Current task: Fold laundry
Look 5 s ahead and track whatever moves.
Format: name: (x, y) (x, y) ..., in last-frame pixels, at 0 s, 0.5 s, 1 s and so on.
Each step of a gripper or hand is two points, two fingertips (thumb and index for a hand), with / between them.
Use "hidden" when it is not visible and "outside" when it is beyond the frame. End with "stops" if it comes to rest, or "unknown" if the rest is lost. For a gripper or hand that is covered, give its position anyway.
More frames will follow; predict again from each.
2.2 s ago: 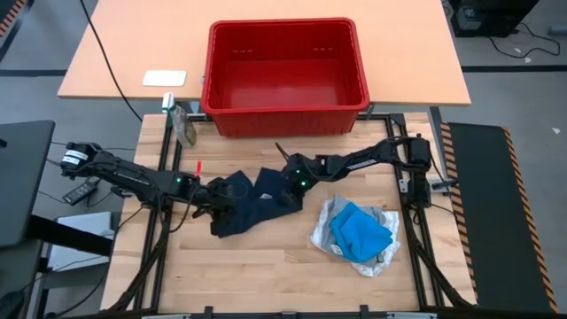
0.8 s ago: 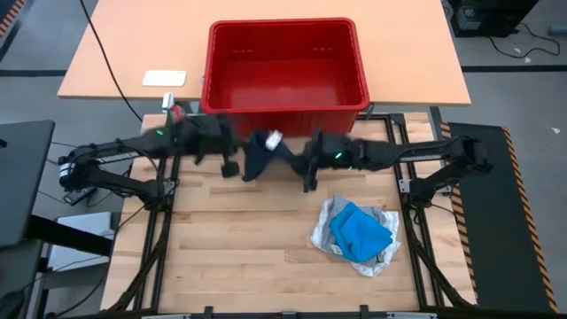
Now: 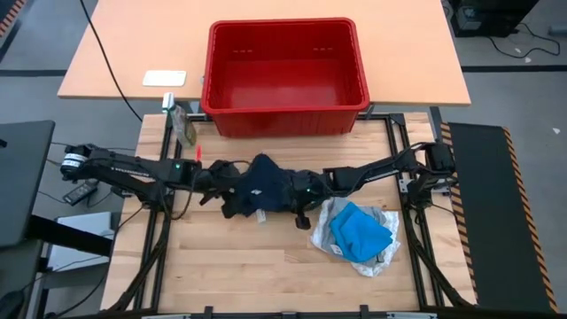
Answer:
navy blue shorts: (260, 187) (256, 192) (253, 198) (257, 221) (255, 239) (256, 247) (257, 252) (258, 245) (259, 235) (259, 225) (263, 217)
robot's left gripper: (241, 188)/(245, 198) (266, 195)/(270, 207) (266, 210)/(268, 219) (255, 243)/(255, 243) (242, 270)/(241, 275) (237, 266)/(240, 278) (229, 259)/(235, 265) (216, 259)/(223, 263) (223, 232)/(230, 237) (221, 229)/(229, 233) (205, 227)/(214, 232)
robot's right gripper: (278, 211)/(278, 211) (274, 215)/(273, 215) (270, 207)/(270, 206) (273, 211)/(273, 206) (282, 227)/(283, 222) (273, 238)/(274, 234) (250, 217)/(251, 213) (270, 190)/(273, 187) (258, 190)/(261, 186) (262, 185)/(264, 182) (270, 177)/(272, 174)

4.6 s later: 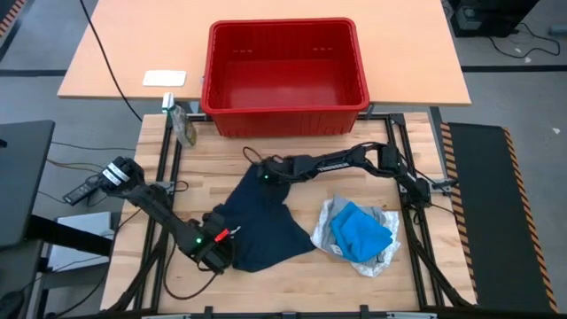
navy blue shorts: (260, 223) (264, 215) (264, 213) (261, 213) (258, 214) (256, 215) (252, 219) (245, 214) (242, 208) stops
robot's left gripper: (218, 232)/(226, 236) (215, 227)/(222, 233) (247, 252)/(246, 265) (246, 248)/(244, 258) (238, 251)/(238, 252) (234, 256)/(234, 257) (234, 257)/(234, 258) (228, 249)/(228, 249) (211, 226)/(212, 226) (203, 220)/(206, 221) (190, 222)/(201, 224)
robot's right gripper: (269, 181)/(272, 178) (266, 175)/(268, 171) (278, 203)/(277, 194) (299, 234)/(296, 223) (308, 256)/(302, 247) (311, 253)/(306, 245) (304, 248)/(303, 247) (282, 215)/(282, 215) (263, 184)/(263, 184) (253, 175)/(254, 171) (258, 200)/(258, 191)

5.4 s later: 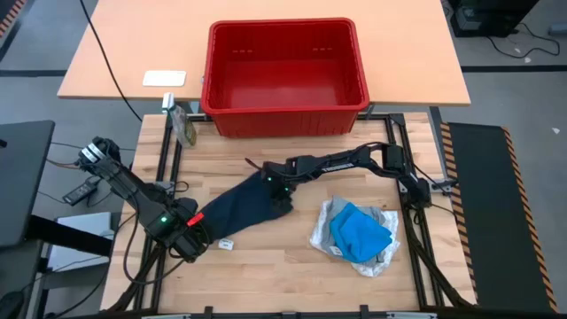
navy blue shorts: (244, 207) (244, 214) (245, 221) (251, 235) (260, 250) (260, 250) (262, 246) (262, 244) (263, 243) (263, 245) (263, 230)
robot's left gripper: (190, 226)/(201, 229) (199, 226)/(209, 229) (195, 234)/(205, 237) (201, 240)/(211, 245) (208, 238)/(220, 242) (224, 233)/(238, 235) (228, 216)/(242, 218) (232, 211)/(245, 213) (239, 201)/(252, 204) (260, 201)/(267, 205) (266, 200)/(267, 201)
robot's right gripper: (275, 202)/(277, 195) (273, 248)/(273, 241) (249, 212)/(251, 205) (271, 225)/(272, 219) (257, 215)/(258, 206) (264, 206)/(269, 195) (262, 207)/(269, 196) (267, 208)/(275, 199) (268, 209)/(275, 201) (270, 209)/(274, 203) (272, 202)/(272, 201)

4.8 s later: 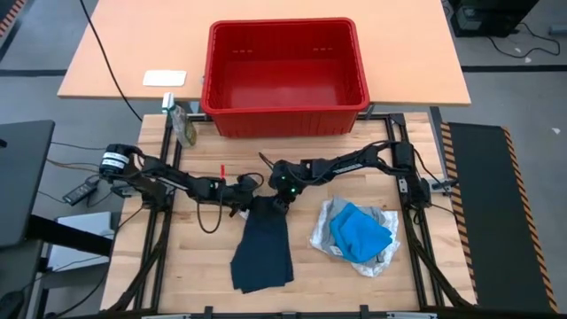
navy blue shorts: (263, 247) (262, 210) (262, 195) (264, 211) (263, 207) (262, 204) (262, 203) (266, 204) (287, 211) (320, 215) (349, 230)
robot's left gripper: (264, 204)/(266, 205) (266, 175)/(267, 178) (274, 192)/(276, 196) (262, 202)/(264, 204) (253, 191)/(260, 197) (246, 177)/(257, 187) (237, 189)/(250, 199) (249, 199)/(258, 205) (264, 211)/(265, 211) (304, 210)/(304, 210) (349, 229)/(349, 229)
robot's right gripper: (272, 209)/(273, 208) (271, 173)/(272, 172) (279, 196)/(280, 195) (276, 210)/(276, 209) (284, 206)/(291, 198) (279, 203)/(290, 195) (279, 209)/(292, 202) (276, 208)/(288, 201) (278, 208)/(279, 207) (327, 219)/(327, 218) (368, 229)/(368, 229)

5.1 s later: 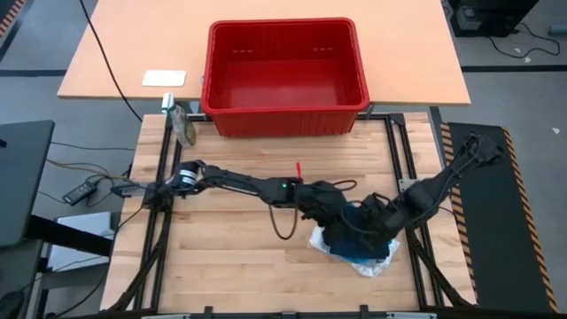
navy blue shorts: (353, 232) (352, 232) (349, 232) (333, 222) (308, 202) (301, 198) stops
bright blue folded garment: (360, 232) (358, 232) (355, 232) (339, 224) (314, 207) (307, 203) stops
grey folded garment: (352, 229) (352, 229) (350, 230) (335, 223) (310, 206) (302, 202) stops
white folded garment: (356, 237) (356, 237) (354, 238) (339, 230) (315, 214) (307, 209) (306, 208) (304, 208) stops
robot's left gripper: (349, 232)/(349, 232) (342, 224)/(343, 226) (336, 220)/(339, 227) (321, 214)/(325, 220) (290, 194)/(294, 201) (283, 185)/(286, 193) (281, 182)/(285, 190) (262, 182)/(267, 187) (261, 184)/(269, 190) (267, 195)/(277, 202) (284, 198)/(292, 203)
robot's right gripper: (368, 234)/(369, 233) (359, 238)/(366, 233) (358, 241)/(366, 235) (343, 235)/(351, 230) (314, 214)/(321, 210) (306, 206)/(312, 202) (306, 211)/(311, 206) (309, 207)/(315, 202) (324, 201)/(330, 197) (340, 206)/(351, 200) (317, 206)/(326, 204)

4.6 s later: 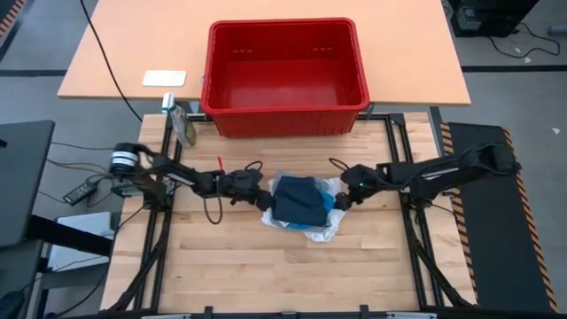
navy blue shorts: (299, 201) (299, 197) (298, 192) (301, 182) (308, 151) (292, 94) (280, 54) (276, 71) (268, 80) (268, 82) (267, 86)
bright blue folded garment: (305, 204) (302, 201) (299, 198) (301, 189) (302, 162) (289, 106) (280, 65) (282, 80) (280, 86) stops
grey folded garment: (299, 202) (297, 201) (295, 200) (297, 191) (298, 163) (286, 106) (278, 66) (277, 83) (271, 89) stops
white folded garment: (304, 207) (299, 207) (295, 206) (295, 198) (293, 169) (284, 113) (278, 72) (279, 86) (276, 92) stops
hand on the left: outside outside outside outside outside outside (261, 300)/(251, 282) (253, 279)/(242, 260) (241, 278)/(228, 258) (235, 282)/(223, 262) (231, 295)/(218, 273)
hand on the right: outside outside outside outside outside outside (317, 297)/(325, 277) (321, 280)/(335, 260) (327, 278)/(345, 259) (325, 295)/(339, 272) outside
robot's left gripper: (271, 196)/(280, 203) (286, 200)/(293, 204) (291, 191)/(293, 192) (293, 183)/(296, 184) (300, 152)/(303, 155) (282, 74)/(286, 76) (270, 54)/(274, 55) (259, 74)/(268, 75) (248, 73)/(258, 78) (244, 57)/(254, 63) (253, 53)/(262, 59)
robot's right gripper: (333, 207)/(344, 202) (312, 209)/(319, 207) (307, 210)/(310, 209) (305, 199)/(307, 198) (305, 174)/(305, 174) (294, 99)/(296, 99) (286, 66)/(289, 67) (295, 72)/(307, 76) (308, 61)/(321, 64) (290, 80)/(297, 80) (293, 119)/(292, 107)

